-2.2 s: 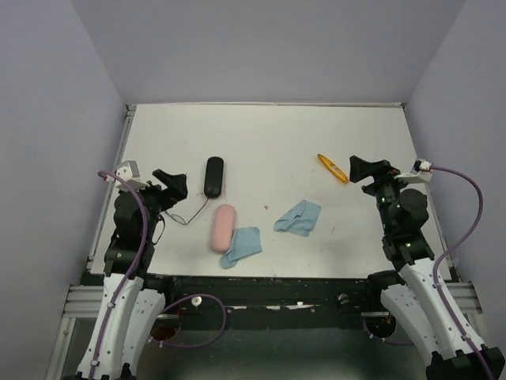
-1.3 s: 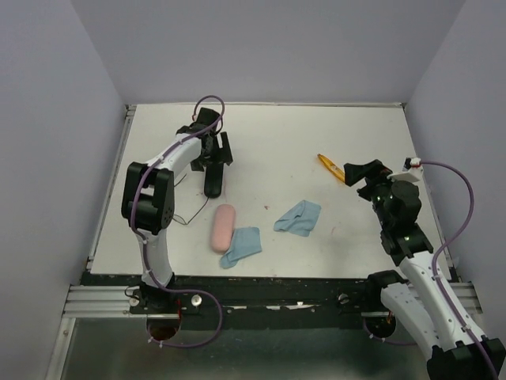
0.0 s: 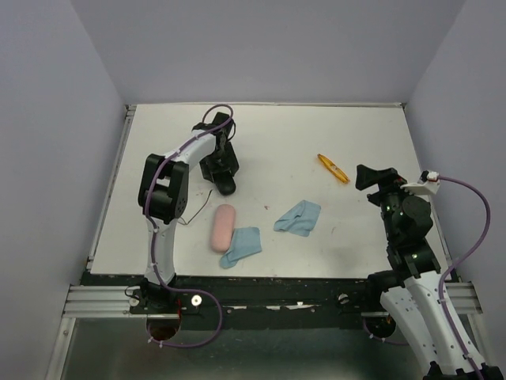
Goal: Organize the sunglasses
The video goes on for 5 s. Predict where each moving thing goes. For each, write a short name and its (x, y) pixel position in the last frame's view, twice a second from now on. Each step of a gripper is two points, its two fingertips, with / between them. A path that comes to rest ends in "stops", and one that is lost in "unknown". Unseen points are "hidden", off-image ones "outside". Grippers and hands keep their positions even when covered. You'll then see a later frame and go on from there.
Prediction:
black glasses case: (221, 175) (226, 176) (256, 189) (279, 200) (283, 205) (283, 203) (283, 201) (281, 202) (279, 204) (272, 207) (266, 230)
robot's left gripper: (213, 181)/(232, 175) (215, 183)/(231, 178) (263, 181)/(273, 187) (283, 200)/(283, 214) (286, 204)/(287, 218) (284, 200)/(287, 213) (282, 196)/(287, 215) (280, 197)/(284, 213) (276, 199)/(277, 210) (266, 194)/(265, 198) (261, 184)/(259, 176)
robot's right gripper: (361, 165)/(380, 178) (354, 165)/(373, 176) (310, 178)/(322, 172) (297, 208)/(298, 187) (286, 209)/(283, 188) (282, 202)/(282, 189) (284, 202)/(283, 190) (284, 203)/(284, 191) (286, 206)/(283, 193) (284, 210)/(280, 197) (283, 214)/(280, 200)

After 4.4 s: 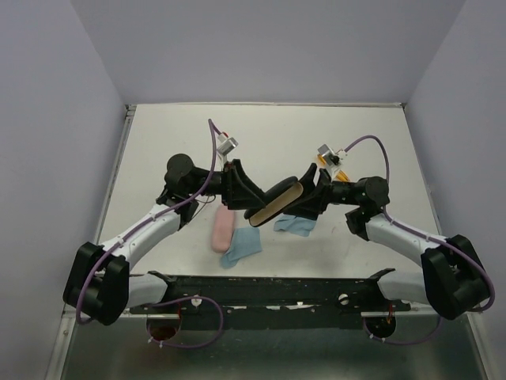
black glasses case: (274, 202) (267, 226) (265, 246) (271, 258) (272, 260) (269, 255) (269, 242) (271, 235) (271, 234) (267, 226) (262, 218)
light blue cleaning cloth: (242, 245) (242, 245) (242, 245) (242, 245) (242, 245) (241, 243) (242, 238) (244, 235) stops
robot's left gripper: (266, 195)/(266, 202) (263, 187)/(261, 181) (260, 180)/(260, 180) (232, 173)/(248, 162) (205, 200)/(225, 188) (203, 197)/(223, 185) (201, 197)/(222, 186) (201, 199)/(222, 188) (203, 197)/(224, 187) stops
robot's right gripper: (284, 211)/(280, 198) (282, 212)/(280, 199) (277, 192)/(277, 192) (268, 198)/(284, 190) (264, 253)/(285, 240) (259, 250)/(278, 241) (260, 229)/(278, 225) (271, 235)/(293, 226) (277, 265)/(298, 251) (274, 251)/(292, 240) (266, 239)/(278, 228)

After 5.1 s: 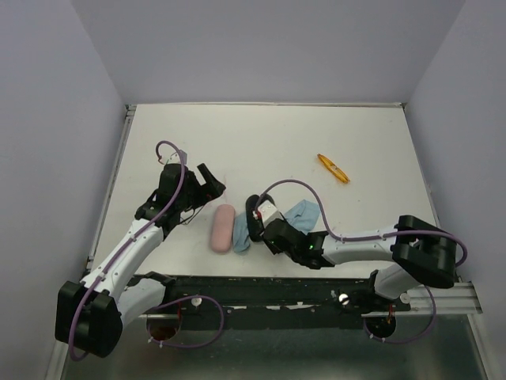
black glasses case: (261, 218) (250, 204) (246, 190) (252, 183) (257, 176) (260, 171) stops
pink glasses case: (223, 228) (215, 230) (210, 232) stops
robot's left gripper: (203, 196)/(224, 186) (203, 195)/(223, 185) (199, 196)/(220, 186) (200, 198)/(220, 189) (200, 199)/(221, 190) (200, 200)/(221, 190) (201, 199)/(221, 189) (217, 202)/(238, 194) (233, 207)/(254, 202) (243, 209)/(264, 207) (270, 221)/(284, 222)
robot's right gripper: (267, 236)/(277, 228) (264, 220)/(264, 220) (268, 193)/(268, 193) (274, 192)/(274, 192) (278, 182)/(286, 186) (282, 170)/(298, 173) (278, 173)/(293, 175) (297, 193)/(314, 198) (304, 229)/(316, 232) (309, 229)/(310, 229) (315, 233)/(315, 233)

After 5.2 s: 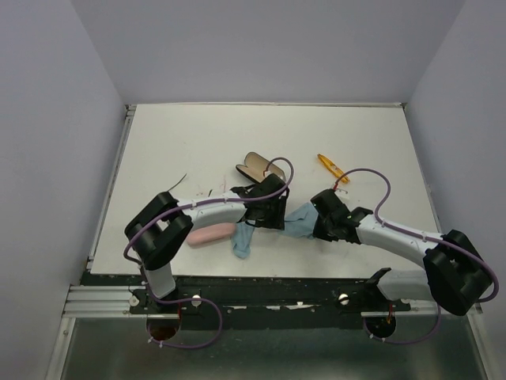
light blue cleaning cloth: (301, 222) (301, 222) (304, 222) (302, 224) (299, 224) (296, 227) (293, 229) (291, 232) (288, 235) (286, 222) (284, 227)
robot's left gripper: (273, 227)/(284, 228) (275, 228)/(282, 228) (285, 229)/(285, 229) (281, 230)/(281, 230) (282, 232)/(282, 232) (279, 234)/(279, 234) (282, 234)/(282, 234) (280, 236)/(280, 236) (280, 231)/(280, 231) (273, 216)/(273, 216) (268, 227)/(268, 227)
robot's right gripper: (316, 234)/(316, 234) (315, 234)/(316, 234) (316, 234)/(319, 234) (312, 237)/(319, 239) (308, 235)/(314, 237) (308, 237)/(312, 238) (304, 238)/(305, 239) (303, 239)/(303, 239) (299, 228)/(299, 228) (300, 216)/(300, 216) (299, 224)/(299, 224)

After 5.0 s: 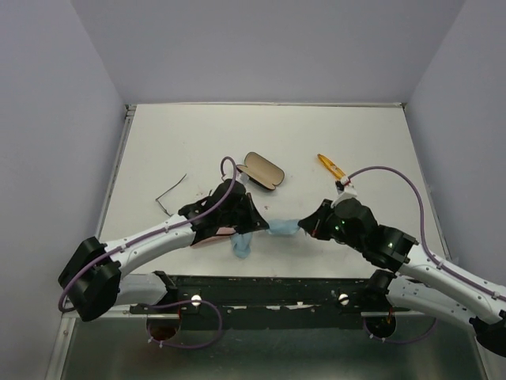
light blue cleaning cloth: (284, 227) (289, 223) (294, 218) stops
robot's left gripper: (269, 226)/(269, 226) (262, 234)/(262, 234) (277, 213)/(277, 213) (281, 208)/(281, 208) (281, 214)/(281, 214) (282, 215)/(282, 215) (272, 219)/(278, 218) (286, 214)/(292, 213) (276, 223)/(282, 223) (261, 215)/(278, 214) (269, 215)/(280, 214)
robot's right gripper: (300, 222)/(300, 222) (296, 238)/(296, 238) (310, 221)/(310, 221) (315, 210)/(315, 210) (314, 214)/(314, 214) (315, 218)/(315, 218) (316, 219)/(321, 221) (309, 211)/(313, 213) (311, 219)/(315, 221) (313, 215)/(319, 217) (313, 218)/(321, 221)

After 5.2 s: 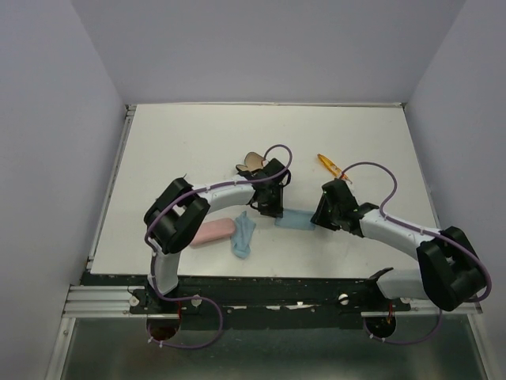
light blue cleaning cloth: (296, 219) (295, 219) (293, 219) (287, 189) (266, 154) (260, 158) (260, 162) (261, 165) stops
robot's left gripper: (276, 216)/(282, 216) (280, 217)/(280, 217) (280, 216)/(280, 216) (280, 185)/(280, 185) (265, 138)/(265, 138) (249, 148)/(249, 148) (252, 150)/(252, 150) (252, 157)/(252, 157) stops
robot's right gripper: (313, 219)/(321, 222) (307, 218)/(311, 219) (308, 218)/(308, 218) (296, 186)/(296, 186) (272, 161)/(272, 161) (274, 162)/(274, 162) (273, 164)/(273, 164) (274, 169)/(274, 169) (275, 173)/(275, 173) (275, 175)/(275, 175) (275, 175)/(277, 177)

